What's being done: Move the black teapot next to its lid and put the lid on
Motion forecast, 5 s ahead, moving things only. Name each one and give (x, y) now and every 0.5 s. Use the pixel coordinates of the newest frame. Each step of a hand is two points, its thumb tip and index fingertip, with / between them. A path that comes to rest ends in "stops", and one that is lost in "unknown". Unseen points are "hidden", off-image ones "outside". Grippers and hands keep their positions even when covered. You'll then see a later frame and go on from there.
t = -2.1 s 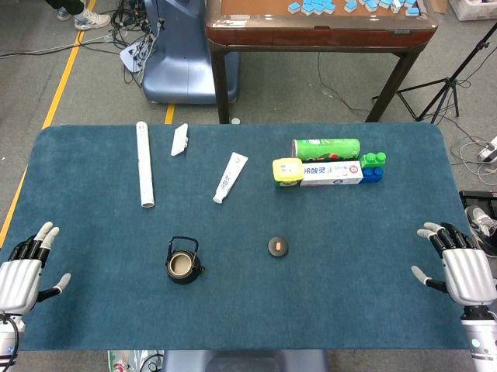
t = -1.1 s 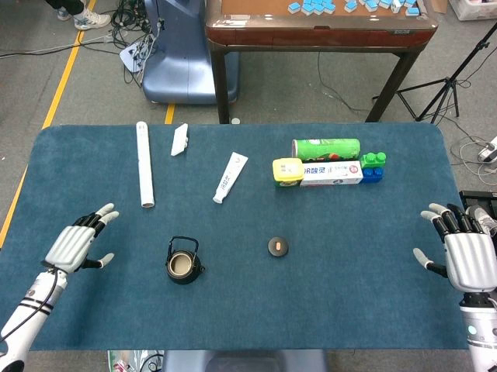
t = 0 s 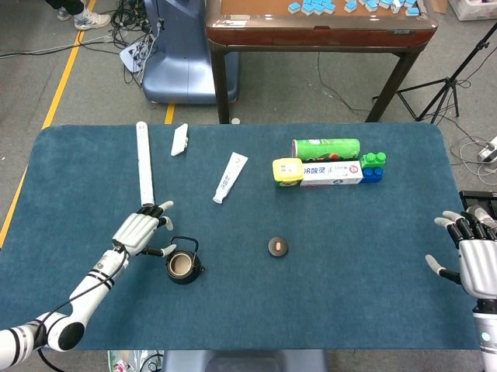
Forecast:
black teapot: (184, 263) (184, 263) (184, 265) (183, 266) (180, 258) (189, 256) (213, 248) (221, 242) (234, 241) (238, 239) (242, 237)
left robot hand: (175, 246)/(171, 229) (182, 246)/(176, 232) (183, 247)/(178, 238) (180, 245)/(176, 240) (177, 242)/(170, 241) (188, 238)/(180, 237) (214, 232)/(207, 230) (233, 228)/(225, 227) (245, 228)/(238, 227) (248, 224)/(242, 222) (247, 222)/(241, 220)
right robot hand: (427, 257)/(436, 220) (433, 257)/(442, 222) (438, 258)/(449, 223) (441, 259)/(453, 223) (438, 258)/(449, 222) (437, 259)/(449, 224) (440, 262)/(452, 226) (444, 264)/(456, 227) (450, 267)/(464, 230) (454, 268)/(468, 232) (454, 268)/(469, 232)

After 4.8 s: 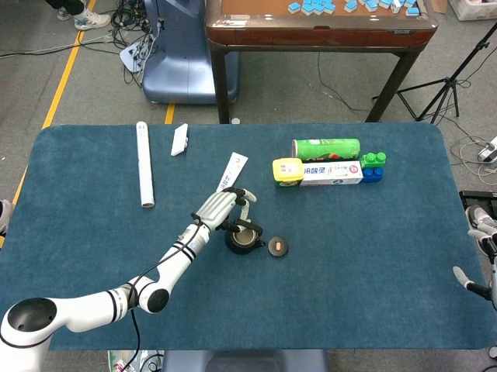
left robot hand: (248, 222)/(242, 220) (245, 222)/(239, 219) (238, 225)/(234, 217) (233, 229)/(236, 198) (225, 225)/(230, 181) (180, 223)/(182, 177) (124, 235)/(120, 187) (93, 254)/(85, 205) (92, 260)/(83, 211) (90, 263)/(82, 214) (90, 264)/(80, 215)
right robot hand: (454, 268)/(469, 232) (454, 268)/(468, 232) (453, 269)/(467, 232) (450, 268)/(464, 232) (442, 266)/(453, 230) (410, 265)/(411, 228) (365, 270)/(354, 238) (332, 270)/(321, 243) (311, 263)/(301, 236) (294, 257)/(284, 232) (285, 259)/(274, 235)

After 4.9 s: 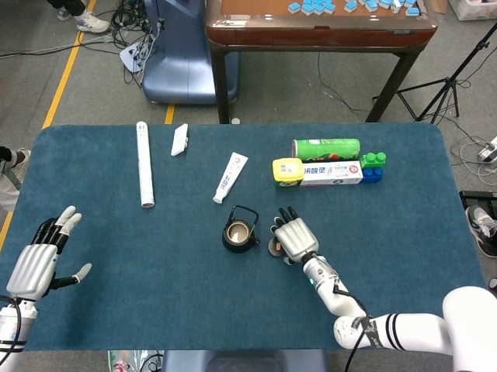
round black teapot lid: (278, 246) (278, 246) (278, 246) (277, 246) (276, 246) (265, 238) (251, 232) (244, 231) (240, 231) stops
right robot hand: (285, 259)/(274, 236) (283, 257)/(272, 234) (280, 257)/(269, 235) (279, 257)/(271, 237) (279, 257)/(273, 239) (268, 250)/(261, 230) (254, 244)/(245, 223) (248, 243)/(237, 222) (245, 242)/(234, 221) (241, 241)/(229, 219) (241, 242)/(221, 211)

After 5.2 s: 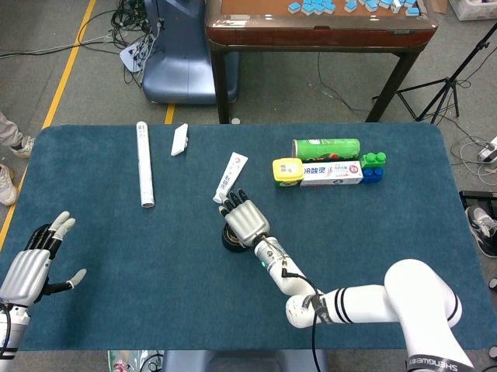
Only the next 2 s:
right robot hand: (241, 243)/(221, 211) (244, 243)/(222, 210) (282, 229)/(266, 189) (367, 237)/(361, 193) (401, 258)/(400, 213)

